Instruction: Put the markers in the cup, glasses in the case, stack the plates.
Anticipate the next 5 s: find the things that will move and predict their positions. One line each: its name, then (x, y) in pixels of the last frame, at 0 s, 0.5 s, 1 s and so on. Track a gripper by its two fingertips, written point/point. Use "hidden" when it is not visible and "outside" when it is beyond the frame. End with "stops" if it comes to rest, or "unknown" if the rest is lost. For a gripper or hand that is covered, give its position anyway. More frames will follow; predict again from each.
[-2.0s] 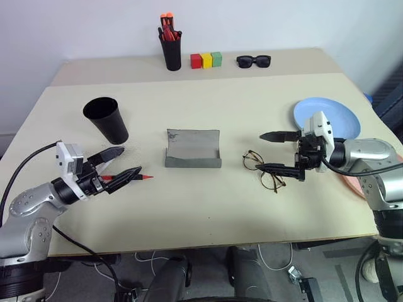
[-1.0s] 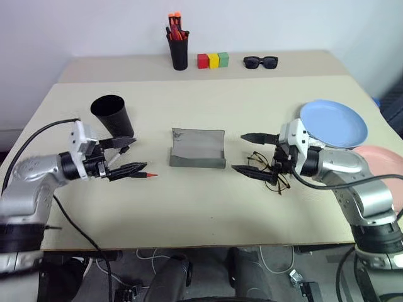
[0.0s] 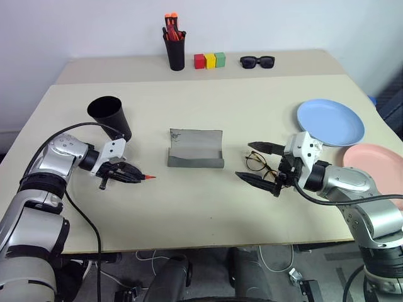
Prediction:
red and black marker: (130, 177) (141, 125) (127, 96) (122, 108) (117, 121) (111, 123) (114, 121) (114, 122) stops
white marker with black cap: (111, 160) (111, 160) (111, 160) (111, 160) (111, 160) (106, 163) (110, 162) (110, 148) (95, 78) (82, 75) (97, 104)
pink plate: (381, 176) (381, 176) (380, 176) (380, 176) (380, 176) (374, 171) stops
left gripper: (145, 177)/(141, 181) (147, 114)/(150, 117) (119, 70)/(130, 75) (100, 68)/(122, 74) (82, 66)/(113, 74) (103, 118)/(125, 135) (97, 148)/(117, 159) (112, 146)/(117, 148) (94, 76)/(100, 78) (76, 70)/(84, 70) (95, 80)/(112, 86)
right gripper: (247, 144)/(235, 172) (243, 140)/(231, 169) (242, 138)/(230, 166) (241, 136)/(229, 165) (240, 135)/(228, 163) (240, 122)/(227, 150) stops

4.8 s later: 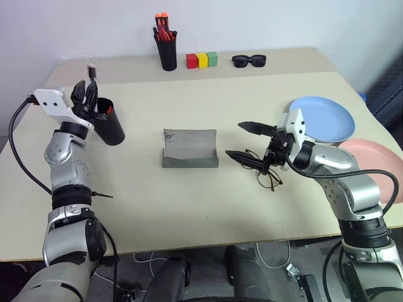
white marker with black cap: (95, 90) (100, 124) (101, 125) (101, 126) (100, 127) stops
gray glasses case: (191, 149) (191, 149) (192, 149) (193, 149) (190, 154) (190, 170) stops
round-framed eyeglasses: (261, 171) (261, 171) (262, 171) (263, 171) (262, 171) (262, 171) (261, 170) (264, 169) (258, 164) (232, 168) (206, 172)
left gripper: (84, 80)/(95, 81) (113, 81)/(139, 94) (153, 117)/(168, 135) (190, 150)/(195, 170) (191, 164)/(193, 168) (191, 180)/(191, 186) (191, 150)/(195, 175) (181, 147)/(186, 171) (171, 148)/(177, 171) (156, 145)/(163, 167) (141, 142)/(149, 164)
right gripper: (237, 124)/(225, 151) (238, 123)/(225, 151) (247, 129)/(233, 154) (255, 133)/(240, 156) (253, 133)/(237, 155) (252, 130)/(236, 154) (269, 142)/(253, 163) (263, 162)/(259, 167) (260, 157)/(258, 159) (233, 161)/(230, 164) (206, 165)/(203, 169)

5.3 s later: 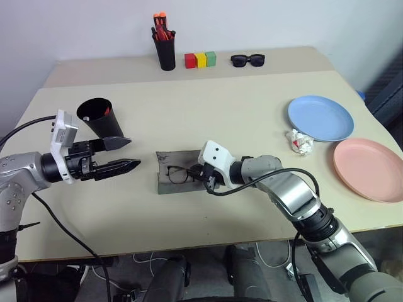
red and black marker: (110, 123) (110, 123) (103, 125) (99, 127) (102, 126) (106, 124) hidden hidden hidden hidden hidden
white marker with black cap: (97, 128) hidden (91, 130) (87, 132) (90, 131) stops
gray glasses case: (187, 172) (188, 172) (183, 172) (181, 178) (184, 181) stops
pink plate: (372, 170) (373, 171) (366, 166) (364, 163) (365, 164) (369, 167) (367, 167) (364, 136) (360, 105) (329, 103) (317, 112)
crumpled paper ball: (300, 142) (302, 142) (296, 140) (292, 138) (294, 139) stops
left gripper: (132, 140)/(141, 162) (140, 116)/(150, 128) (159, 135)/(161, 137) (161, 161)/(164, 164) (169, 171)/(170, 175) (173, 141)/(175, 149) (164, 119)/(168, 139) (163, 117)/(169, 138) (163, 116)/(169, 136) (160, 117)/(168, 137) (158, 119)/(166, 140)
right gripper: (190, 168)/(187, 172) (195, 111)/(176, 133) (213, 105)/(193, 123) (216, 104)/(195, 121) (223, 102)/(200, 119) (255, 101)/(232, 118) (331, 137)/(312, 152) (327, 123)/(313, 138) (323, 109)/(314, 123) (302, 105)/(295, 117) (301, 114)/(286, 126)

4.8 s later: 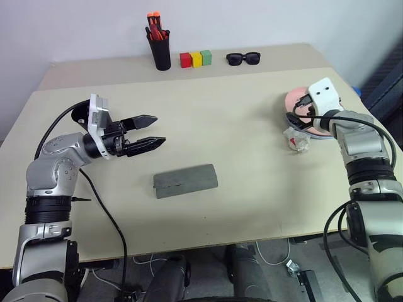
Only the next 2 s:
crumpled paper ball: (297, 140) (297, 140) (295, 138) (307, 118) (315, 104)
right gripper: (298, 104)/(286, 114) (305, 130)/(286, 145) (296, 134)/(292, 142) (306, 108)/(293, 118) (299, 82)/(275, 98)

